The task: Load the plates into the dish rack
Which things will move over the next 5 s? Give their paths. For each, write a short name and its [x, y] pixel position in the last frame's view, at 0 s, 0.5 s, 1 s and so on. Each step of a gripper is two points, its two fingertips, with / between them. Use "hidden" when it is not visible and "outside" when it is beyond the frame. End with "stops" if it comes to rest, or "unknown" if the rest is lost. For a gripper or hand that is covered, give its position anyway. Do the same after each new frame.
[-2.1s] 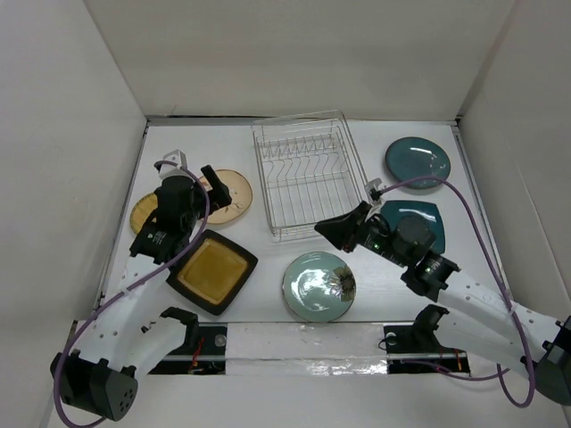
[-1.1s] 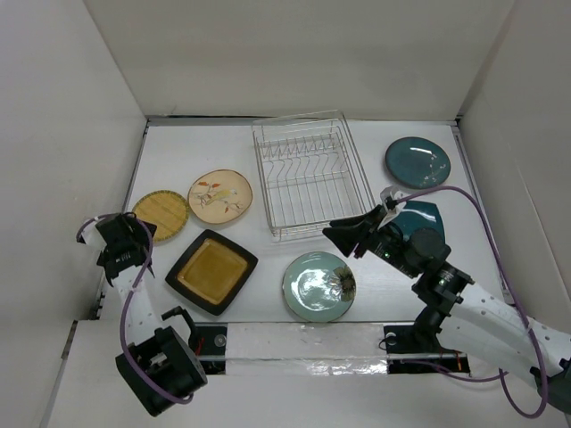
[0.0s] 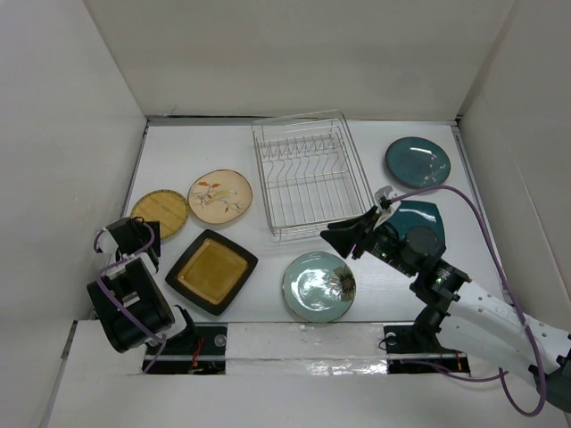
yellow woven round plate: [159, 214] [156, 208] [155, 195] [208, 172] [250, 178] [299, 142] [348, 116] [346, 135] [340, 146] [343, 144] [339, 137]
robot's left gripper: [155, 238]/[155, 223] [149, 231]/[149, 229] [136, 214]/[137, 211] [190, 189]/[191, 188] [219, 190]/[220, 189] [227, 188]/[241, 190] [195, 193]/[217, 195] [192, 195]/[213, 195] [196, 194]/[208, 193] [198, 185]/[204, 182] [199, 190]/[211, 181]
robot's right gripper: [320, 231]/[327, 225] [319, 231]/[326, 225] [311, 234]/[323, 223] [267, 206]/[285, 197] [275, 175]/[277, 174] [323, 141]/[323, 141] [371, 110]/[372, 110] [360, 132]/[361, 132] [342, 136]/[356, 136] [341, 124]/[363, 124] [359, 145]/[378, 148]

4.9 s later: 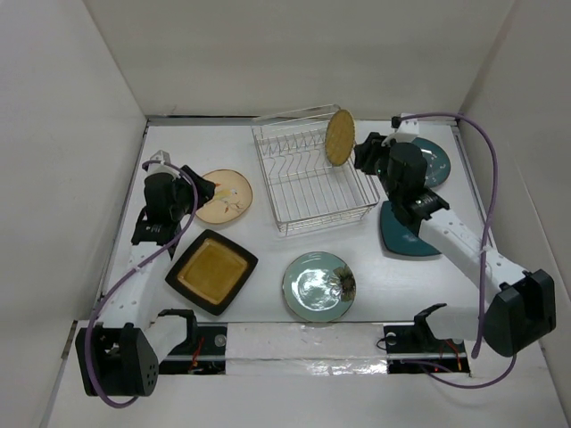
beige plate with bird pattern: [220, 196] [220, 196] [220, 196] [220, 196] [227, 189] [216, 185] [210, 161] [235, 176] [247, 178] [300, 143] [328, 117]
robot's left gripper: [199, 192]/[212, 184] [196, 193]/[214, 180] [189, 206]/[193, 201] [192, 211]/[200, 202] [201, 197]/[202, 195] [192, 194]/[193, 192] [182, 174]/[183, 172] [203, 185]/[204, 183] [214, 185]/[215, 184] [195, 176]/[214, 170] [227, 198]/[248, 202]
robot's right gripper: [357, 145]/[371, 147] [336, 165]/[336, 165] [269, 207]/[276, 202] [277, 202]/[285, 197] [282, 185]/[290, 182] [285, 175]/[301, 169] [274, 157]/[298, 149] [257, 161]/[279, 152] [264, 161]/[265, 161] [314, 141]/[315, 141] [350, 97]/[353, 97]

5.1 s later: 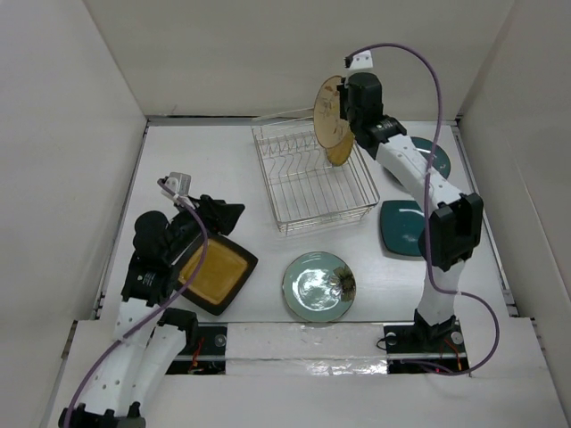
beige plate with bird pattern: [332, 112] [334, 124] [337, 127] [329, 138] stops
black and amber square plate: [211, 272] [211, 272] [211, 272] [211, 272] [211, 272] [211, 272] [211, 272] [210, 277] [205, 279] [195, 215] [248, 170]
robot's left gripper: [224, 200]/[242, 204] [221, 203]/[226, 204] [220, 203]/[224, 204] [219, 202]/[223, 203] [215, 201]/[217, 202] [200, 199]/[202, 199] [193, 201]/[195, 201] stops
robot's right gripper: [349, 98]/[351, 98] [349, 104]/[352, 104] [351, 105]/[353, 104] [340, 121]/[342, 120] [326, 110]/[341, 106] [226, 189]/[228, 187] [224, 244]/[235, 230] [217, 260]/[222, 252] [212, 264]/[212, 264] [206, 189]/[207, 189] [263, 146]/[263, 146]

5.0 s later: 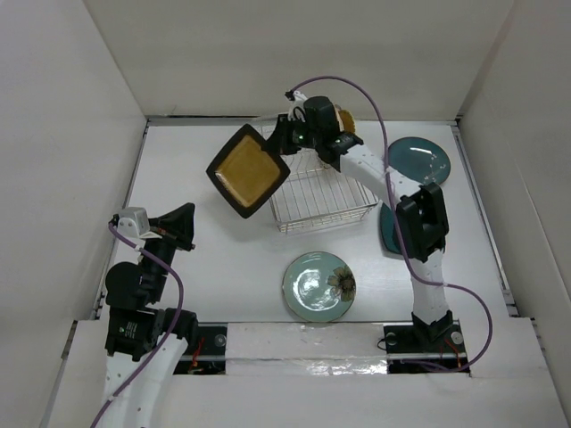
black and amber square plate: [248, 170] [323, 109] [333, 112] [332, 126] [325, 135] [324, 138] [324, 137] [324, 137] [325, 136] stops
robot's left gripper: [190, 202]/[192, 202] [191, 202]/[193, 203] [193, 202]/[196, 203] [193, 202]/[196, 203] [193, 202]/[196, 203] [205, 202]/[211, 203] [232, 207]/[241, 209] [275, 255]/[289, 260] [279, 274]/[293, 276] [292, 279]/[299, 279] [287, 281]/[289, 281]
robot's right gripper: [263, 146]/[263, 146] [342, 93]/[343, 93] [344, 78]/[344, 78] [341, 97]/[341, 97] [329, 114]/[329, 114] [310, 122]/[336, 117] [350, 163]/[350, 163] [353, 226]/[366, 226] [344, 233]/[356, 232] stops

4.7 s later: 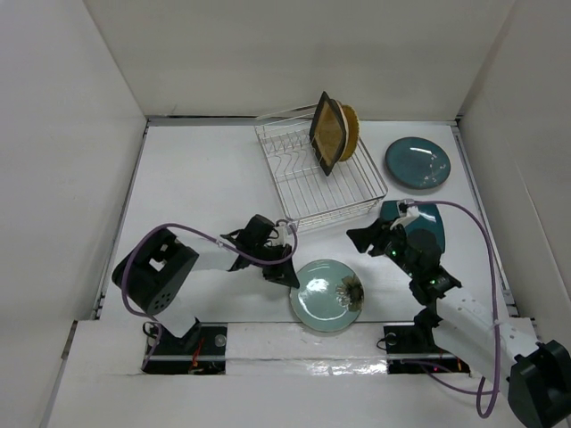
light green flower plate: [327, 295] [306, 268] [307, 245] [290, 230] [300, 138] [310, 116] [314, 123] [315, 130] [316, 136] stops
robot's left gripper: [297, 285]/[299, 285] [274, 262]/[277, 262] [273, 240]/[276, 240] [254, 219]/[265, 222] [196, 202]/[226, 204] [203, 205]/[232, 209] [204, 204]/[233, 209] [205, 204]/[234, 209] [206, 205]/[234, 209] [215, 208]/[224, 210] [217, 209]/[225, 211]
robot's right gripper: [347, 230]/[358, 229] [344, 233]/[358, 230] [325, 233]/[340, 224] [306, 228]/[307, 227] [306, 123]/[309, 123] [324, 115]/[328, 114] [327, 116]/[331, 115] [324, 136]/[327, 135] [314, 131]/[337, 129] [429, 147]/[431, 148] [439, 174]/[445, 190]

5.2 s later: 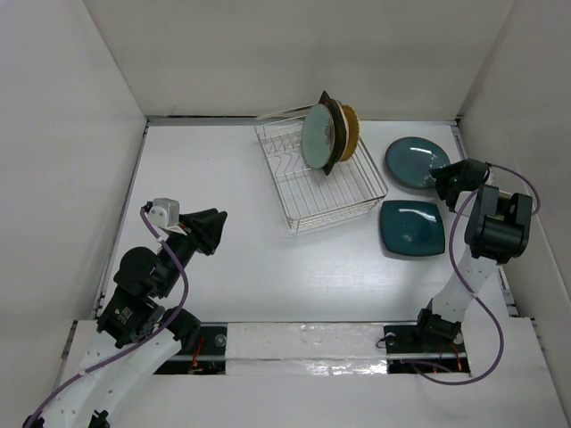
dark teal round plate: [418, 162] [411, 159] [412, 96] [336, 91] [310, 109] [306, 125] [305, 135] stops
robot's right gripper: [432, 171]/[436, 183] [426, 173]/[426, 173] [431, 110]/[432, 111] [351, 81]/[353, 81] [328, 105]/[329, 105] [316, 129]/[317, 129] [325, 131]/[351, 132] [404, 233]/[404, 233] [405, 245]/[406, 246] [392, 252]/[392, 252] [383, 262]/[383, 262]

